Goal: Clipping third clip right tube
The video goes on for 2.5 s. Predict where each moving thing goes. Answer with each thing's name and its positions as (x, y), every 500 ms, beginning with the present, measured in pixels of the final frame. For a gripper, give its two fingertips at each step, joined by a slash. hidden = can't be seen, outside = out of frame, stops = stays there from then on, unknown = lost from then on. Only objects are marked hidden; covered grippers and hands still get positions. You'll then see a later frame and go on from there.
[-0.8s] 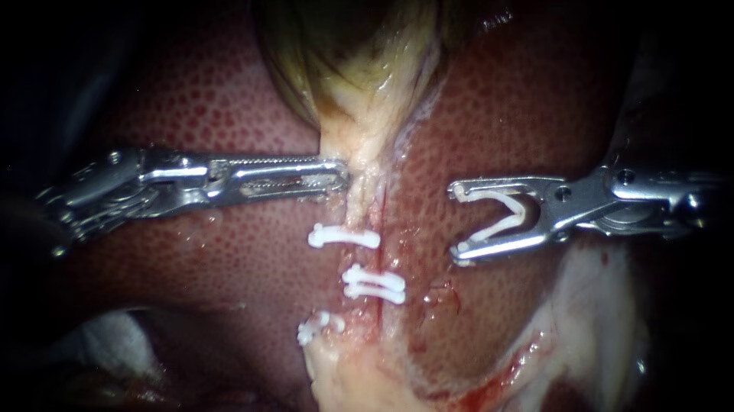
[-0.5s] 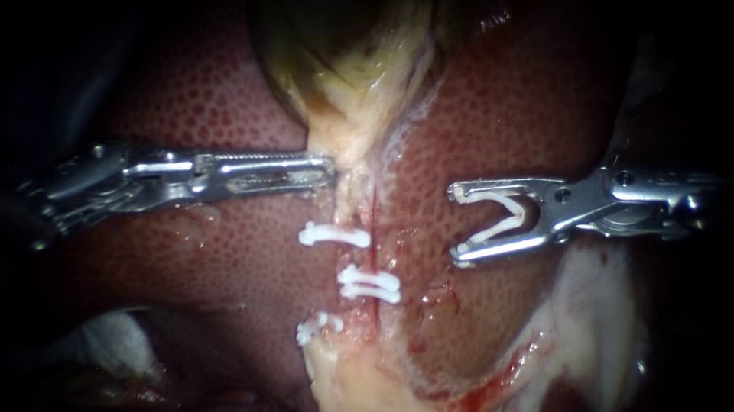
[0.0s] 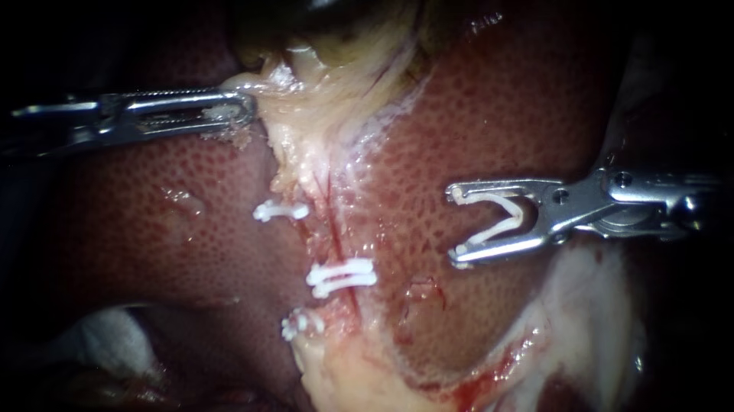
open white surgical clip: (493, 220) (451, 217) (376, 228) (356, 233) (350, 236) (346, 238)
right gripper: (448, 192)/(452, 257) (408, 191)/(407, 255) (343, 203)/(336, 259) (323, 210)/(317, 263) (314, 216)/(311, 267) (309, 220)/(307, 269)

